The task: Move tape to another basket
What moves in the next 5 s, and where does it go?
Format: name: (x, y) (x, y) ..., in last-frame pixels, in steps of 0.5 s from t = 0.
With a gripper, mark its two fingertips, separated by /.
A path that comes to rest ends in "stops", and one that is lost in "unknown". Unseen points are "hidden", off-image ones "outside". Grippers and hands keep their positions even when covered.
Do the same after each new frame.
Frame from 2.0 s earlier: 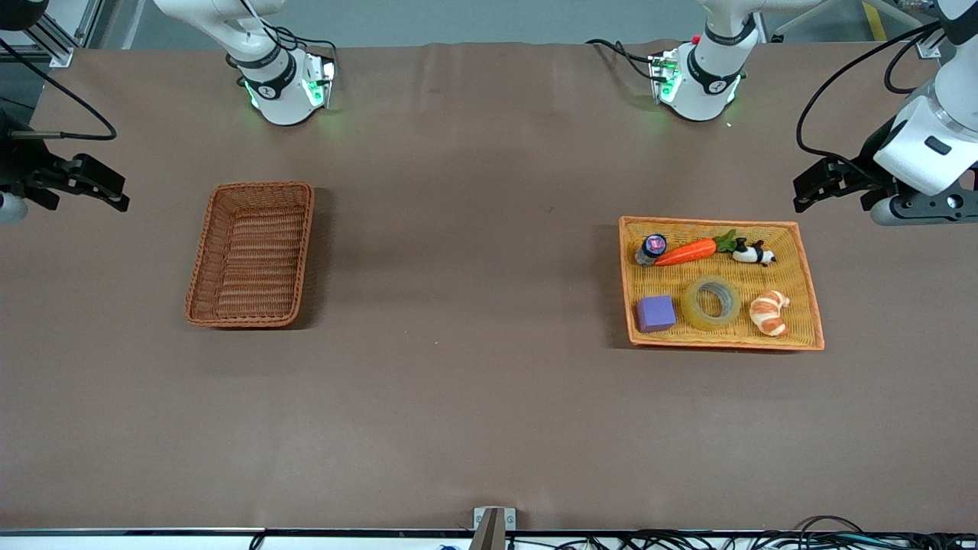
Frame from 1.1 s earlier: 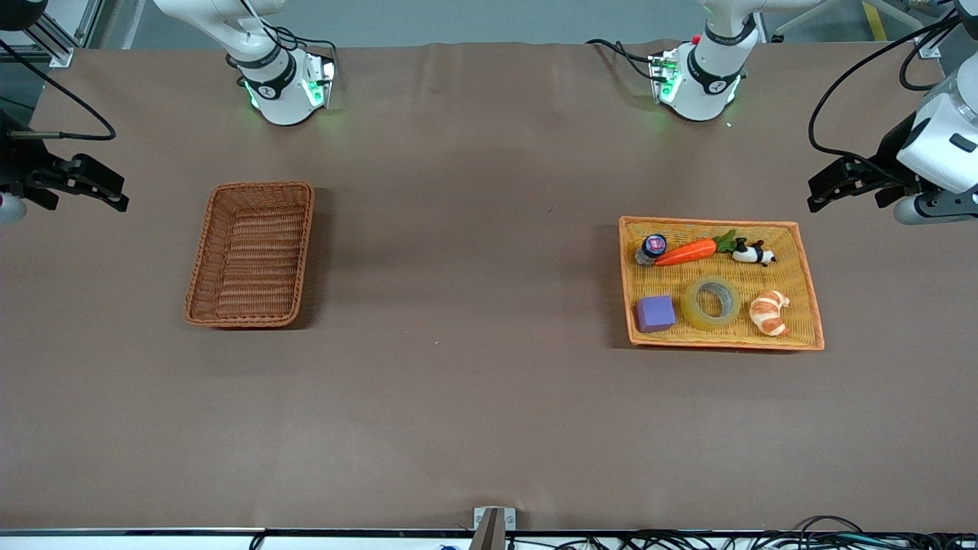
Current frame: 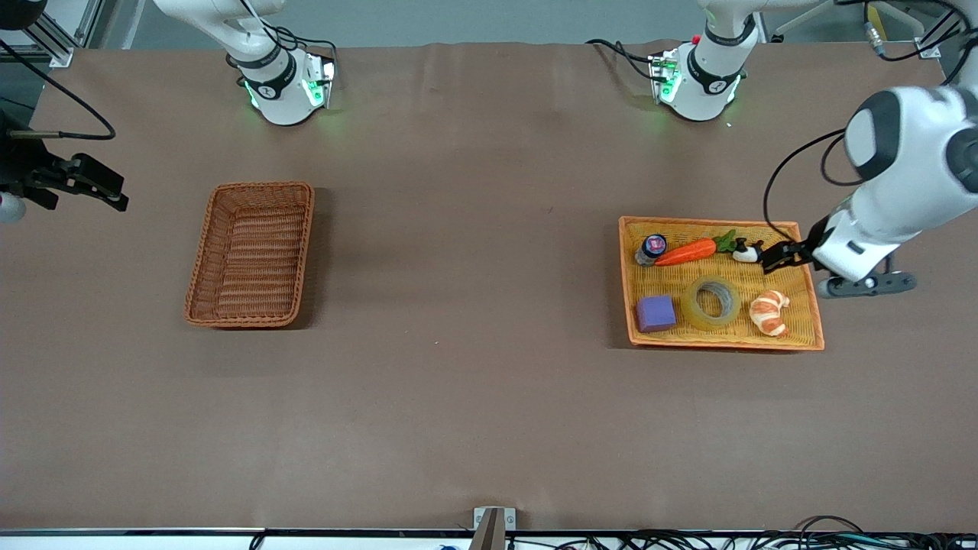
yellowish tape roll: (709, 302) (709, 302) (709, 302) (701, 302) (629, 299) (558, 295) (488, 291) (447, 276) (441, 273) stops
robot's left gripper: (766, 270)/(813, 266) (725, 295)/(765, 292) (713, 297)/(738, 295) (726, 301)/(735, 300) (713, 304)/(724, 305) (598, 306)/(608, 308) (503, 294)/(513, 296) (459, 276)/(467, 279) (451, 266)/(477, 275) (494, 265)/(539, 273) (581, 270)/(632, 269)
robot's right gripper: (58, 204)/(123, 205) (58, 203)/(123, 205) (58, 203)/(123, 205) (58, 203)/(123, 205) (58, 202)/(123, 204) (57, 202)/(122, 204) (55, 202)/(120, 204) (54, 204)/(118, 206) (66, 208)/(130, 209) (189, 246)/(246, 242) (334, 271)/(382, 269)

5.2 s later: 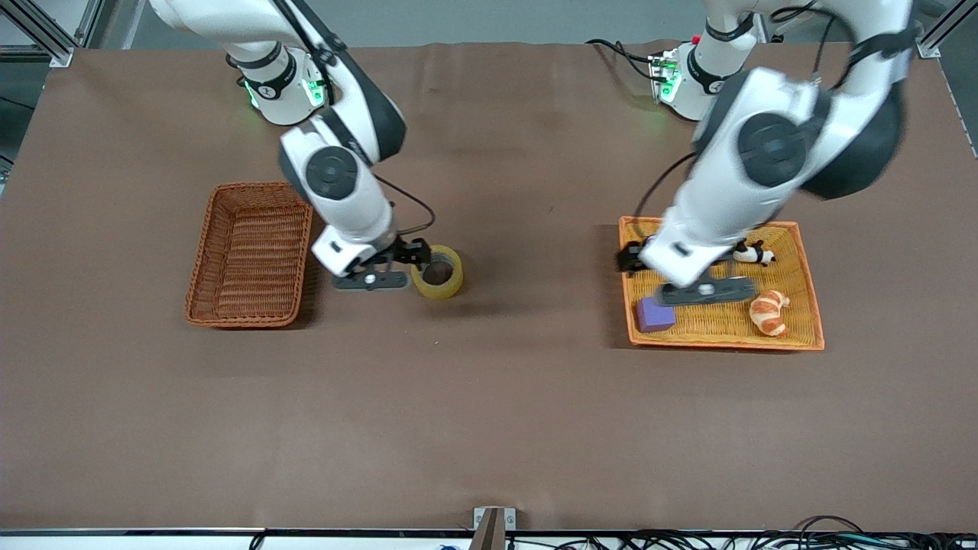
yellowish tape roll: (439, 272) (439, 272) (439, 272) (439, 272) (439, 273) (390, 271) (317, 264) (237, 254) (245, 249) (251, 254) (252, 255)
robot's left gripper: (630, 272)/(684, 269) (708, 257)/(765, 253) (751, 253)/(809, 249) (793, 231)/(856, 230) (811, 232)/(872, 230) (810, 240)/(869, 237) stops
robot's right gripper: (373, 268)/(417, 266) (397, 270)/(437, 267) (404, 264)/(443, 260) (412, 275)/(437, 273) (417, 277)/(427, 277) (382, 278)/(392, 278) (268, 263)/(281, 263) (194, 255)/(205, 254) (218, 255)/(228, 254) (226, 259)/(235, 258) (201, 269)/(237, 265)

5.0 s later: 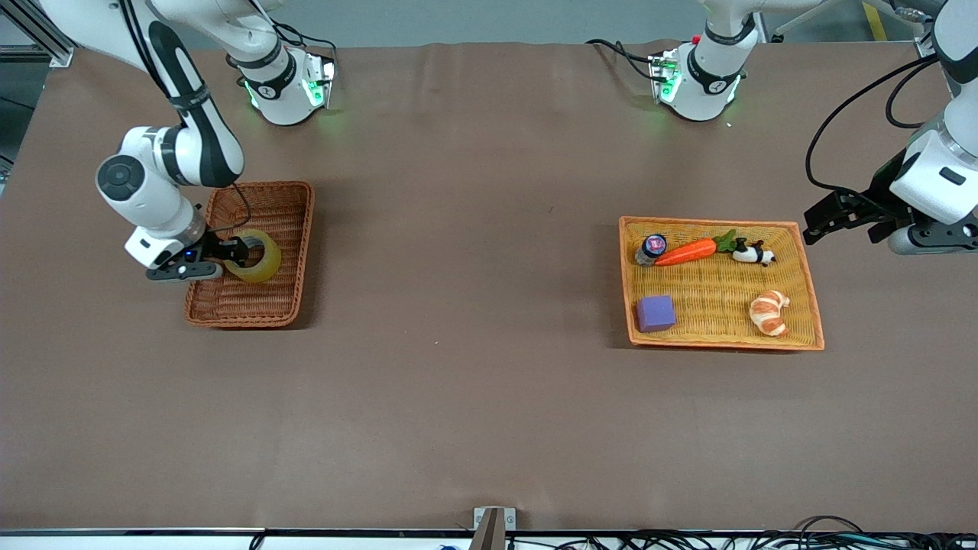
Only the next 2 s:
robot's left gripper: (808, 240)/(868, 238) (813, 241)/(873, 238) (817, 224)/(878, 222) stops
robot's right gripper: (204, 267)/(238, 264) (142, 275)/(190, 271) (44, 247)/(108, 245) (18, 209)/(84, 210) (26, 210)/(92, 211)

